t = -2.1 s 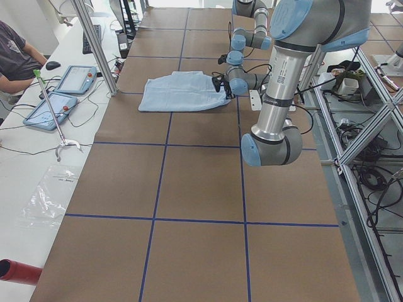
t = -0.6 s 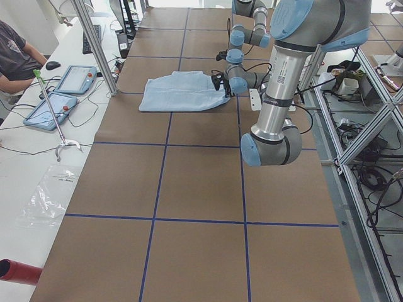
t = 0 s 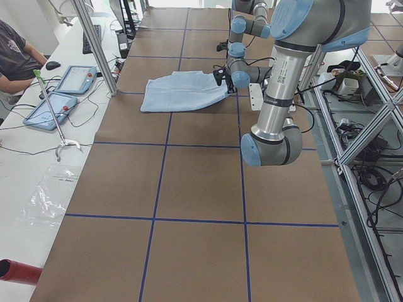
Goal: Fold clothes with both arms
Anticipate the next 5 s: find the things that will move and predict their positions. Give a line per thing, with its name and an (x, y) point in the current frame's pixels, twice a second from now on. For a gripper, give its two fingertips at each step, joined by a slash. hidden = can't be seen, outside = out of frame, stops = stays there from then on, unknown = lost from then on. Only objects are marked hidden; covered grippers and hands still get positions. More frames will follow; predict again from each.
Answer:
light blue shirt: (184, 92) (195, 92) (203, 92) (204, 92) (203, 92) (199, 92) (197, 92) stops
robot's left gripper: (229, 93)/(229, 93) (235, 88)/(235, 88) (245, 82)/(245, 82) (243, 84)/(243, 84) (224, 86)/(224, 86) (203, 88)/(203, 88) (190, 93)/(190, 93) (186, 95)/(186, 95) (184, 96)/(184, 96) (180, 99)/(180, 99) (178, 100)/(178, 99)
robot's right gripper: (228, 76)/(228, 76) (234, 70)/(234, 70) (244, 62)/(244, 62) (236, 64)/(236, 64) (220, 68)/(221, 68) (205, 68)/(205, 68) (193, 71)/(193, 70) (184, 75)/(185, 75) (180, 78)/(181, 78) stops

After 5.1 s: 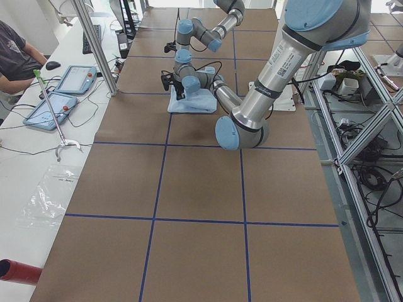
robot's left gripper: (178, 100)/(178, 99) (179, 102)/(177, 95) (176, 104)/(172, 92) (167, 112)/(166, 99) (157, 133)/(161, 119) (156, 164)/(165, 148) (164, 180)/(172, 163) (165, 186)/(173, 168) (162, 192)/(169, 173) (163, 209)/(170, 188) (172, 219)/(177, 197)
robot's right gripper: (179, 77)/(179, 77) (176, 78)/(180, 75) (174, 76)/(180, 70) (170, 59)/(174, 52) (172, 34)/(172, 27) (183, 16)/(181, 10) (191, 10)/(188, 4) (193, 9)/(192, 3) (194, 9)/(193, 4) (195, 9)/(194, 4) (197, 9)/(197, 4)

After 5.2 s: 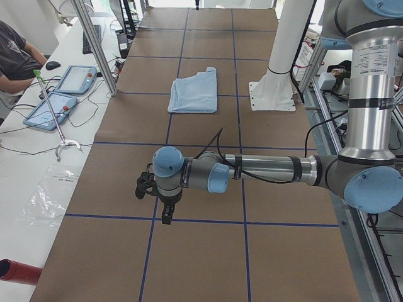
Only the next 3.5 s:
robot's right gripper: (197, 9)/(198, 4) (199, 5)/(200, 0) (201, 1)/outside stops

